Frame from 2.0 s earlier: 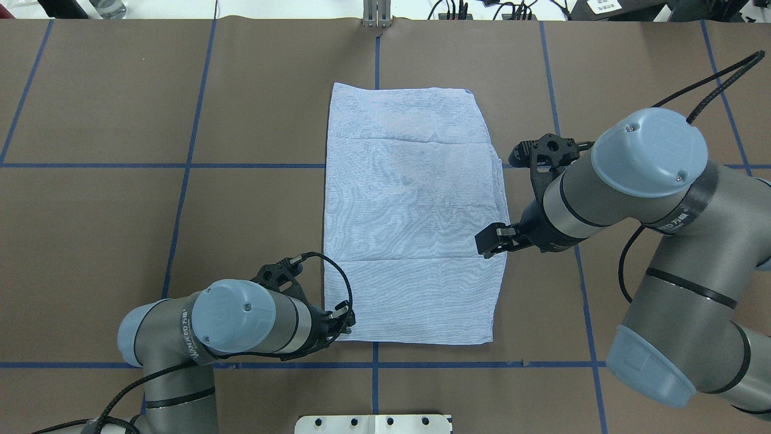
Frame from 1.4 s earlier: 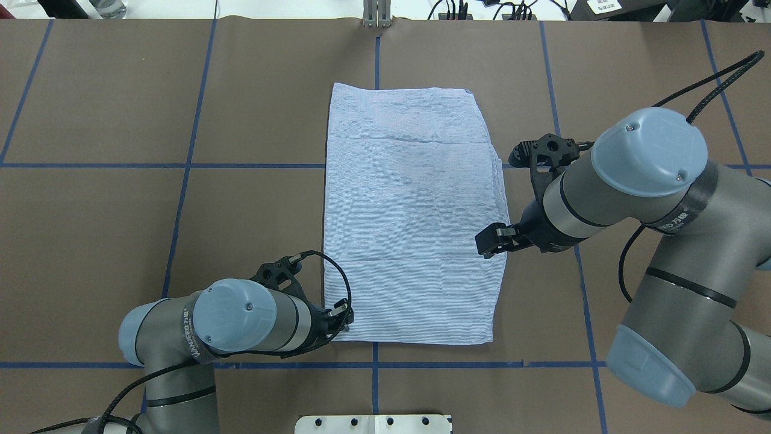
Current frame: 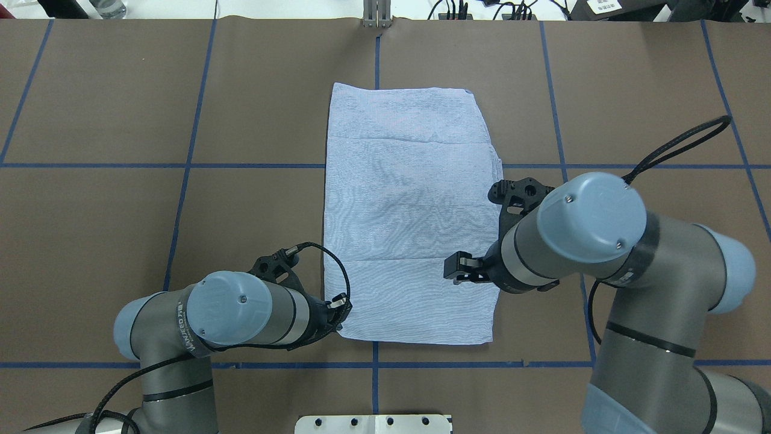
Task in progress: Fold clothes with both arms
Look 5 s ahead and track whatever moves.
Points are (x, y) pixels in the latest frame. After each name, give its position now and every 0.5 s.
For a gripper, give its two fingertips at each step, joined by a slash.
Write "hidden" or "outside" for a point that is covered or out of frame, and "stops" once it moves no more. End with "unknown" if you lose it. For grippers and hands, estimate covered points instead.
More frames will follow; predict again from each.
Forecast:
robot's right gripper: (458, 277)/(511, 284) (442, 288)/(492, 303) (443, 303)/(490, 321) (444, 318)/(490, 335) (450, 322)/(496, 339) (452, 325)/(497, 341) (452, 326)/(498, 342) (455, 328)/(493, 342) (461, 333)/(480, 339) (464, 335)/(473, 338) (465, 335)/(467, 336)

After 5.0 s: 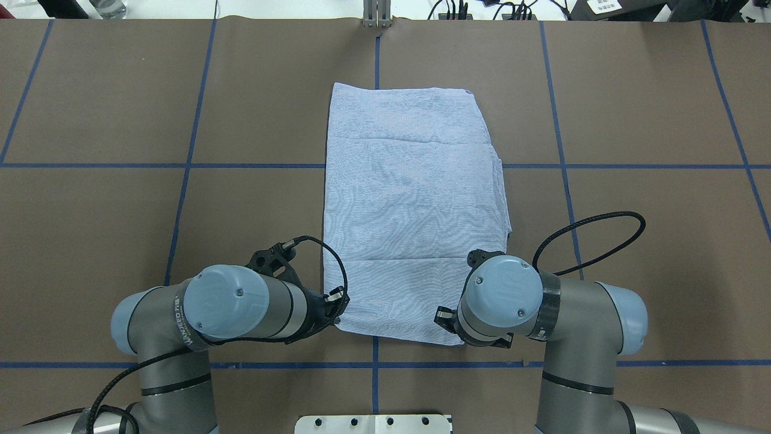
light blue striped garment: (413, 216) (413, 216) (411, 228) (409, 242) (394, 279) (386, 302) (385, 299) (384, 287) (384, 284) (384, 267) (380, 250)
robot's left gripper: (335, 319)/(336, 318) (335, 316)/(335, 315) (327, 323)/(327, 323) (304, 364)/(305, 363) outside (282, 405)/(283, 405) (294, 325)/(295, 324) (298, 260)/(299, 260) (322, 216)/(322, 215) (316, 185)/(316, 185) (322, 174)/(322, 174)
robot's right gripper: (465, 335)/(467, 336) (461, 335)/(462, 335) (471, 347)/(473, 348) (484, 371)/(486, 371) (496, 424)/(498, 425) (487, 416)/(488, 417) (462, 360)/(464, 361) (460, 293)/(461, 293) (452, 241)/(453, 242) (445, 211)/(446, 211) (446, 204)/(447, 205)

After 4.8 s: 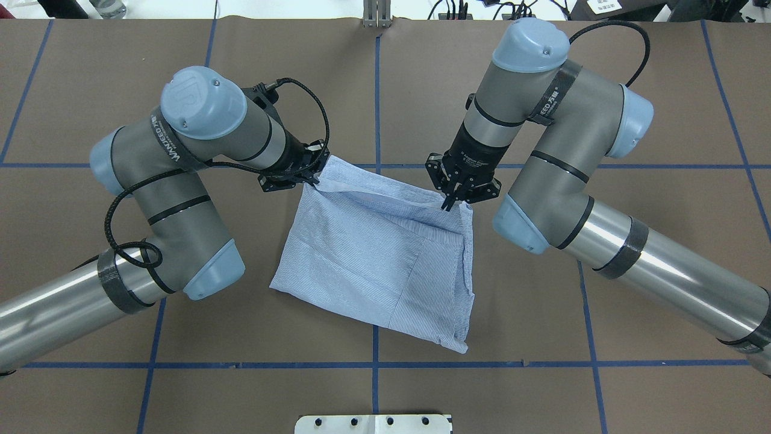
robot's left gripper: (319, 176)/(319, 176) (325, 172)/(326, 172) (311, 159)/(333, 146) (296, 152)/(334, 127) (294, 152)/(333, 128) (286, 155)/(325, 133) (263, 155)/(304, 136) (259, 151)/(300, 133) stops
robot's right gripper: (446, 205)/(447, 205) (446, 203)/(447, 204) (442, 189)/(468, 201) (424, 178)/(465, 194) (412, 194)/(452, 200) (414, 208)/(451, 204) (412, 222)/(444, 217) (423, 228)/(437, 226) (432, 226)/(432, 226) (445, 202)/(445, 202) (453, 195)/(453, 195)

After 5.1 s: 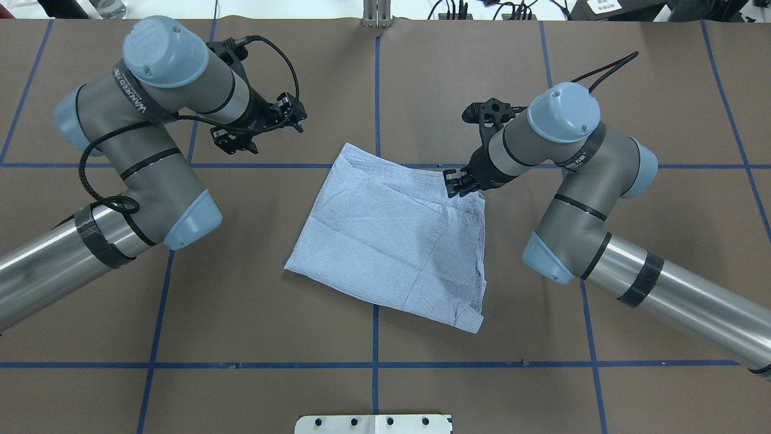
robot's left gripper: (258, 149)/(299, 130) (240, 147)/(283, 130) (142, 149)/(189, 145) (12, 113)/(62, 126) outside outside outside outside outside outside outside
robot's right gripper: (452, 192)/(458, 192) (478, 148)/(514, 149) (580, 112)/(621, 106) (722, 124)/(765, 110) outside outside outside outside outside outside outside

